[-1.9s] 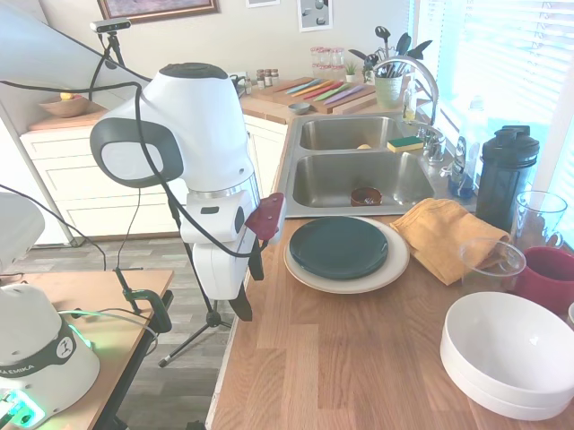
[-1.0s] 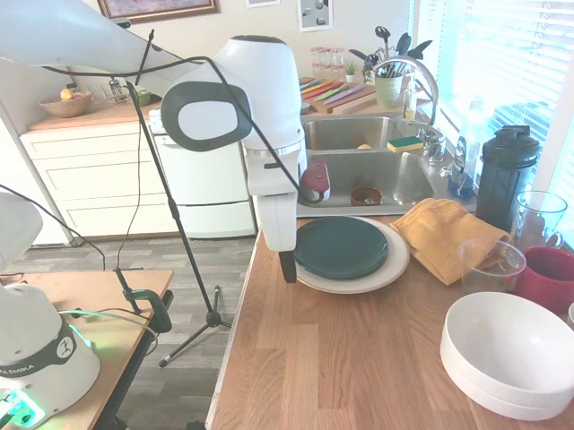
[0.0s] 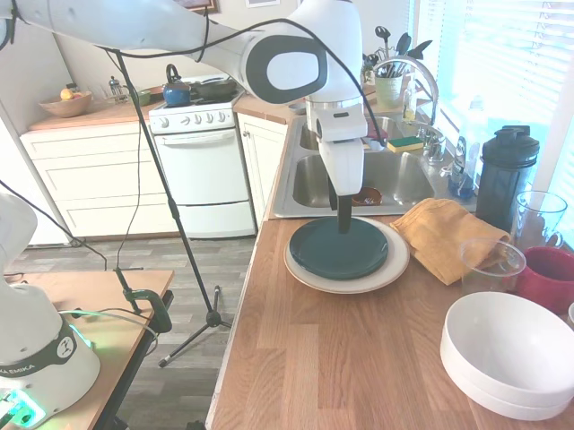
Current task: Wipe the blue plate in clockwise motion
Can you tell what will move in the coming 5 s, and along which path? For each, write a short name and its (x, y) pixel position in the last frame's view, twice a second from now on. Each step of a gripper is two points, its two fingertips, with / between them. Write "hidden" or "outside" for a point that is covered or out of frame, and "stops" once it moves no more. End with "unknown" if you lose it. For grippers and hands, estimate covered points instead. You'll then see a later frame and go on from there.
gripper: (345, 227)/(338, 206) (368, 203)/(357, 186) (390, 199)/(376, 185) (402, 206)/(386, 192) (412, 208)/(395, 195) (425, 215)/(406, 207) (452, 219)/(431, 217) (461, 220)/(441, 221) (458, 221)/(440, 223) (451, 223)/(441, 223) (448, 209)/(447, 209)

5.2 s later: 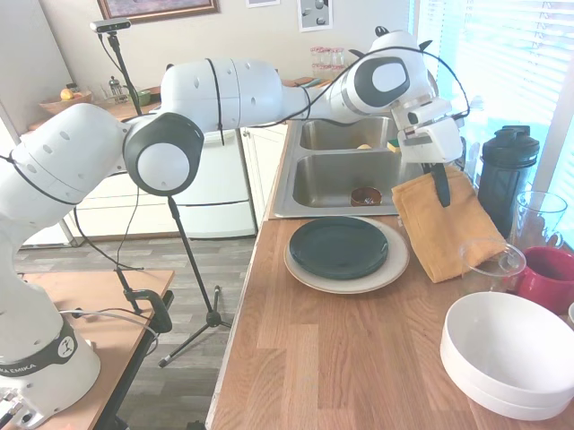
orange towel: (446, 222) (430, 181) (403, 172) (368, 180) (313, 194) (284, 245) (301, 240) (316, 236) (337, 240) (364, 248) (348, 260)
gripper: (449, 195)/(448, 195) (438, 153)/(437, 153) (410, 145)/(410, 145) (371, 159)/(371, 159) (313, 173)/(313, 173) (279, 241)/(279, 240) (302, 231)/(302, 231) (317, 231)/(317, 230) (340, 224)/(340, 224) (369, 238)/(369, 237) (347, 252)/(346, 252)

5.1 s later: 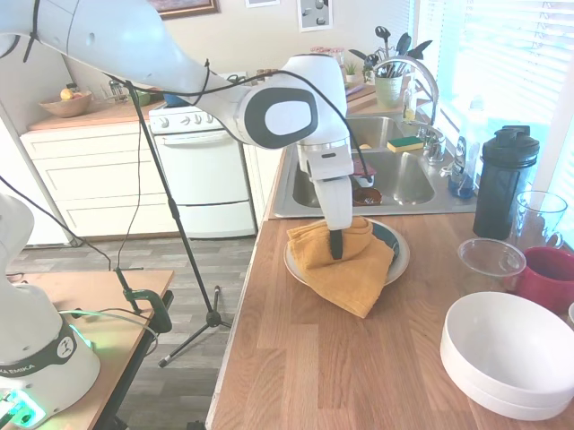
orange towel: (343, 262) (336, 245) (330, 228) (349, 235) (374, 247) (334, 257) (317, 238) (316, 214) (355, 225) (395, 235) (425, 250)
clear plastic cup: (490, 271) (490, 271) (490, 271) (490, 271) (490, 271) (490, 271) (490, 271) (490, 271) (495, 273) (500, 276) (505, 279)
gripper: (338, 252)/(338, 251) (312, 233)/(311, 233) (322, 212)/(322, 212) (364, 206)/(364, 206) (377, 226)/(377, 226) (329, 236)/(329, 236) (314, 219)/(314, 219) (317, 189)/(317, 188) (344, 174)/(344, 174) (402, 189)/(402, 189) (441, 224)/(441, 224)

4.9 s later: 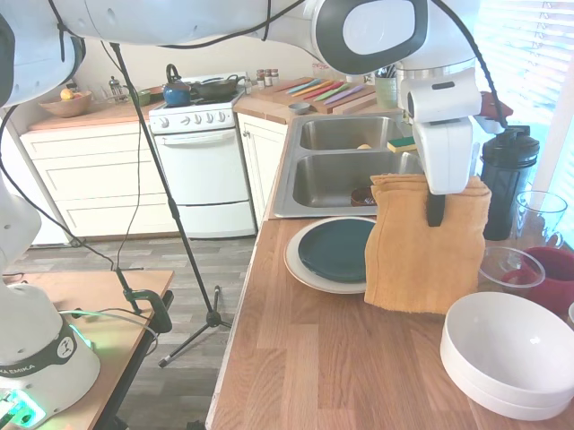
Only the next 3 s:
orange towel: (426, 244) (422, 273) (415, 288) (413, 314) (408, 314) (404, 314) (401, 306)
clear plastic cup: (504, 279) (509, 281) (510, 282) (519, 287) stops
gripper: (437, 218)/(436, 217) (433, 249)/(433, 249) (431, 271)/(431, 270) (438, 307)/(438, 306) (426, 307)/(426, 307) (421, 309)/(421, 308) (415, 307)/(412, 295)

